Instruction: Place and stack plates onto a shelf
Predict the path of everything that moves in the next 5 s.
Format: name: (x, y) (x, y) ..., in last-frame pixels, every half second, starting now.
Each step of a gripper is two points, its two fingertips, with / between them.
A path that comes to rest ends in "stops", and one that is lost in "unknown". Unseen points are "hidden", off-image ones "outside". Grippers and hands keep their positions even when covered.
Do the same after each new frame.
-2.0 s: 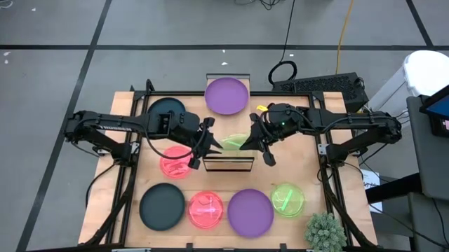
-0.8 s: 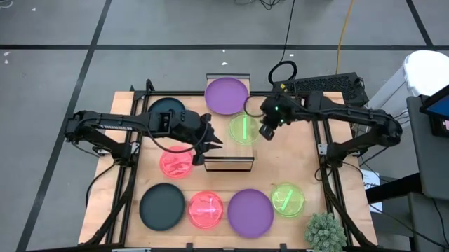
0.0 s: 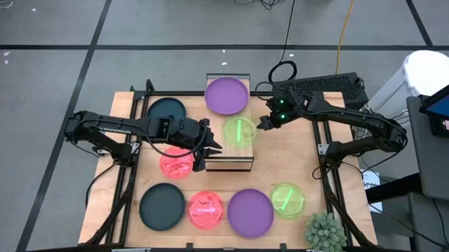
translucent green plate: (240, 131) (239, 134) (239, 134) (239, 134) (239, 134) (239, 134) (239, 133) (235, 133) (225, 135) (227, 137) (229, 137)
robot's left gripper: (221, 148)/(221, 152) (222, 146)/(221, 150) (221, 136)/(221, 140) (217, 127)/(220, 129) (217, 129)/(223, 130) (220, 132)/(226, 132) (223, 131)/(223, 131) (215, 127)/(215, 127) (209, 129)/(209, 129) stops
robot's right gripper: (257, 126)/(259, 126) (255, 125)/(256, 125) (252, 122)/(253, 122) (256, 123)/(256, 123) (260, 122)/(260, 122) (261, 123)/(261, 123) (261, 124)/(261, 124) (264, 118)/(264, 118) stops

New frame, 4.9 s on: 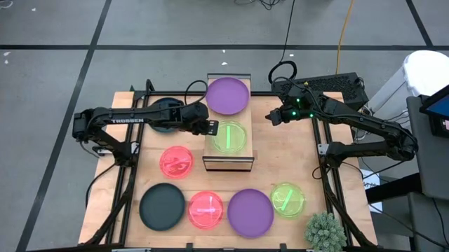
robot's left gripper: (209, 129)/(211, 130) (204, 130)/(205, 131) (197, 134)/(199, 135) (188, 157)/(190, 158) (186, 167)/(187, 169) (185, 170)/(186, 172) (188, 179)/(189, 180) (201, 194)/(202, 195) (202, 194)/(203, 195) (202, 193)/(203, 195) (198, 190)/(199, 192)
robot's right gripper: (266, 116)/(266, 116) (266, 118)/(266, 118) (267, 124)/(267, 124) (271, 137)/(272, 137) (271, 169)/(271, 169) (267, 191)/(269, 188) (262, 195)/(263, 189) (262, 196)/(262, 190) (260, 194)/(261, 190) (260, 194)/(260, 194) (257, 194)/(257, 194)

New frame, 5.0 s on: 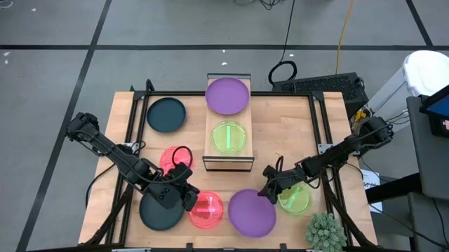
purple plate: (252, 213) (244, 206) (238, 200) (241, 176) (237, 130) (234, 115) (230, 100) (227, 89) (227, 91) (227, 93) (227, 94)
robot's left gripper: (198, 190)/(199, 192) (194, 181)/(195, 183) (194, 180)/(195, 182) (193, 179)/(194, 181) (194, 173)/(195, 175) (198, 164)/(198, 167) (198, 161)/(199, 163) (198, 159)/(199, 161) (199, 155)/(200, 157) stops
robot's right gripper: (257, 194)/(257, 194) (254, 190)/(254, 190) (254, 185)/(254, 185) (261, 164)/(261, 164) (257, 121)/(257, 121) (255, 93)/(255, 93) (246, 81)/(246, 81) (246, 87)/(246, 87) (247, 89)/(247, 89) stops

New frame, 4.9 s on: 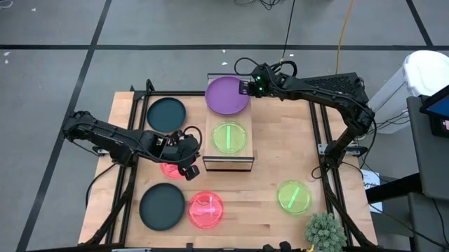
translucent green plate: (294, 197) (294, 197) (294, 197) (294, 197) (294, 197) (294, 197) (294, 197) (294, 197) (288, 199) (278, 198) (260, 186)
robot's left gripper: (199, 153)/(200, 155) (199, 153)/(200, 155) (200, 150)/(201, 152) (199, 154)/(200, 156) (199, 157)/(200, 159) (199, 157)/(200, 159) (199, 157)/(200, 159) (201, 157)/(202, 159) (201, 157)/(202, 159) (208, 165)/(208, 167) (212, 167)/(214, 173)
robot's right gripper: (247, 89)/(249, 89) (259, 94)/(261, 95) (283, 125)/(285, 124) (281, 149)/(282, 147) (275, 177)/(275, 174) (280, 182)/(280, 178) (285, 183)/(284, 177) (290, 184)/(290, 180) (290, 183)/(290, 183) (281, 184)/(281, 184) (271, 176)/(271, 176)

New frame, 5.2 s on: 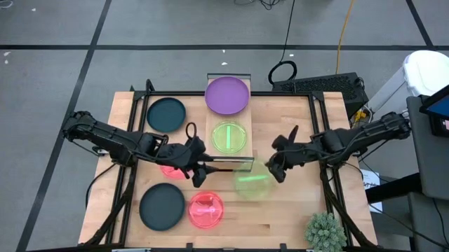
translucent green plate: (253, 181) (245, 153) (242, 133) (242, 122) (242, 119) (240, 115) (236, 115) (232, 115) (229, 119) (229, 123) (229, 127)
robot's left gripper: (214, 160)/(218, 170) (216, 138)/(222, 148) (219, 120)/(224, 126) (221, 120)/(223, 121) (223, 119)/(223, 119) (220, 113)/(220, 113) (214, 117)/(214, 117) (212, 115)/(213, 115) (209, 116)/(209, 116) (212, 121)/(212, 121) (212, 127)/(213, 127)
robot's right gripper: (265, 163)/(265, 163) (260, 132)/(260, 132) (263, 118)/(263, 118) (263, 116)/(263, 116) (263, 117)/(264, 116) (264, 117)/(272, 111) (268, 122)/(277, 114) stops

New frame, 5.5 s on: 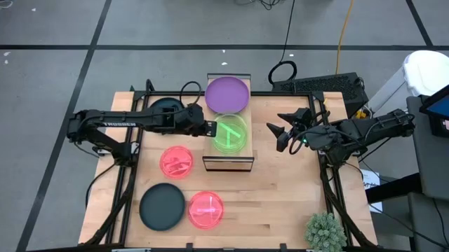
robot's left gripper: (211, 128)/(211, 128) (210, 131)/(212, 131) (207, 131)/(210, 132) (195, 128)/(197, 129) (185, 136)/(187, 138) (177, 133)/(179, 134) (174, 128)/(178, 130) (175, 116)/(181, 124) (173, 119)/(178, 127) (172, 125)/(177, 132) (174, 128)/(177, 132)
robot's right gripper: (268, 124)/(277, 115) (269, 124)/(278, 115) (269, 125)/(278, 115) (269, 126)/(278, 117) (266, 137)/(273, 128) (267, 138)/(274, 128) (273, 126)/(282, 115) (271, 130)/(279, 119) (275, 124)/(283, 114) (274, 122)/(282, 113) (273, 118)/(281, 109)

